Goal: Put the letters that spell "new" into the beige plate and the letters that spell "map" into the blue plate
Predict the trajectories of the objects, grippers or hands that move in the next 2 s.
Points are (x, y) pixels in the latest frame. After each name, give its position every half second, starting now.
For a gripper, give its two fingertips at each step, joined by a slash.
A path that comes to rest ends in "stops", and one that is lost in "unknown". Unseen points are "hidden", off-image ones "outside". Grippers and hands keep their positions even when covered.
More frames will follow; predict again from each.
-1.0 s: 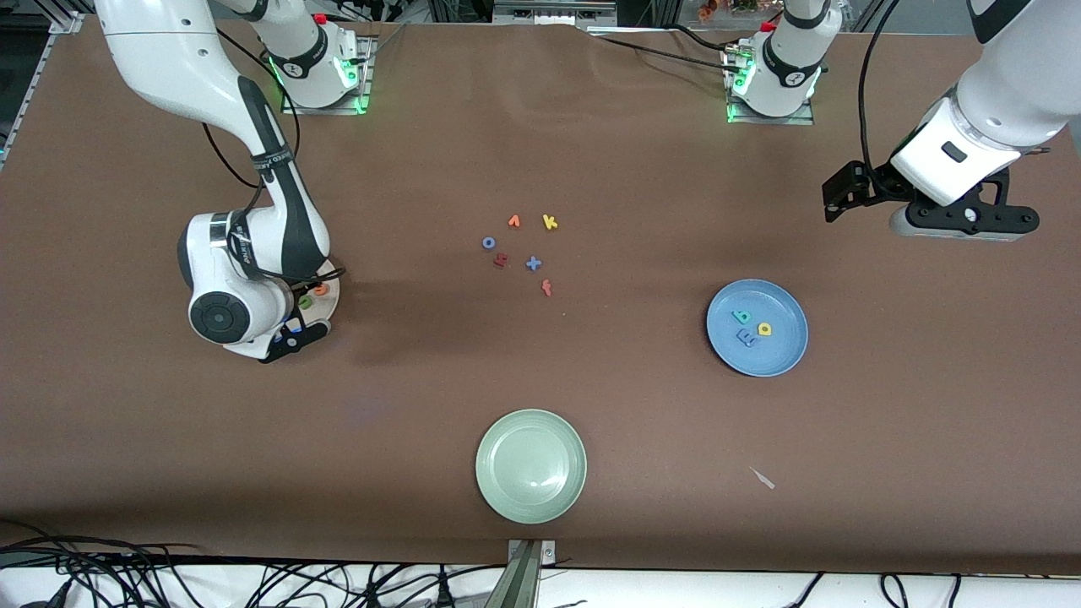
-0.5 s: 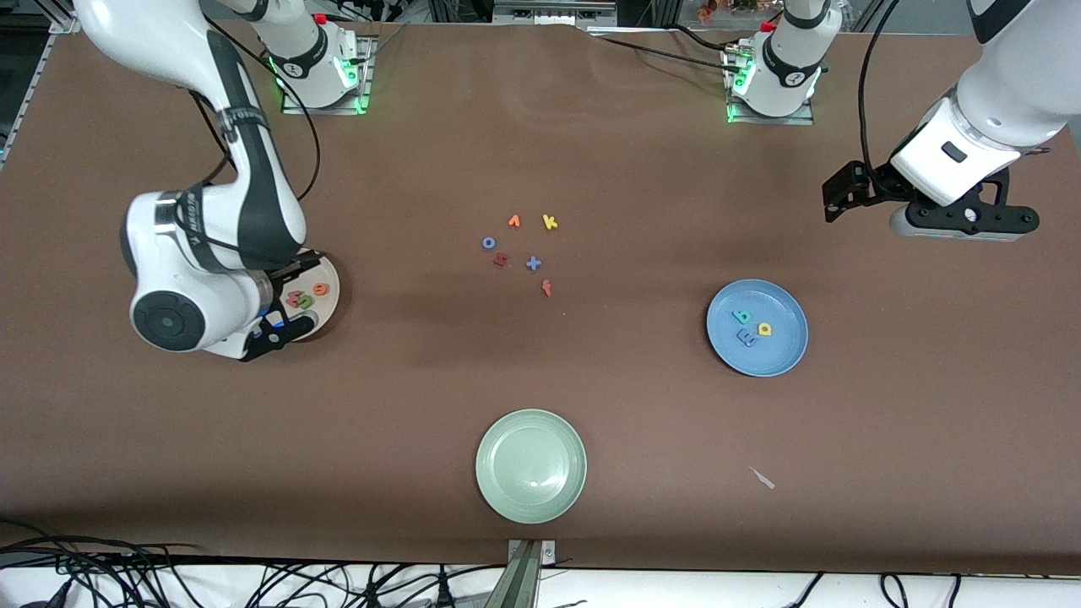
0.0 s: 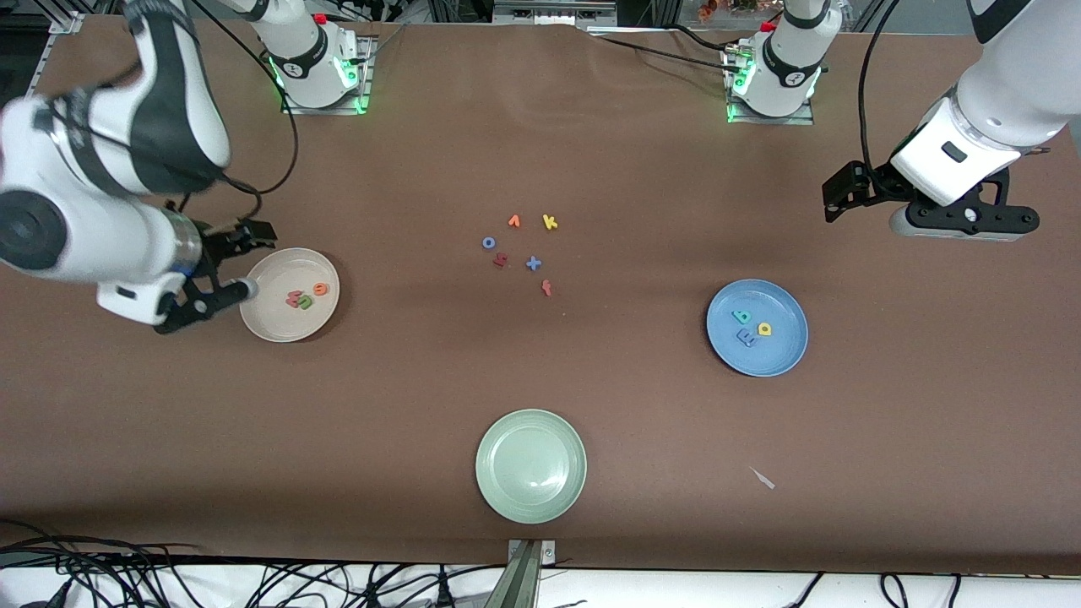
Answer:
robot's right gripper: (217, 267)/(269, 244) (155, 212)/(217, 187) (125, 193)/(191, 181) (116, 187)/(182, 181) (114, 187)/(180, 181)

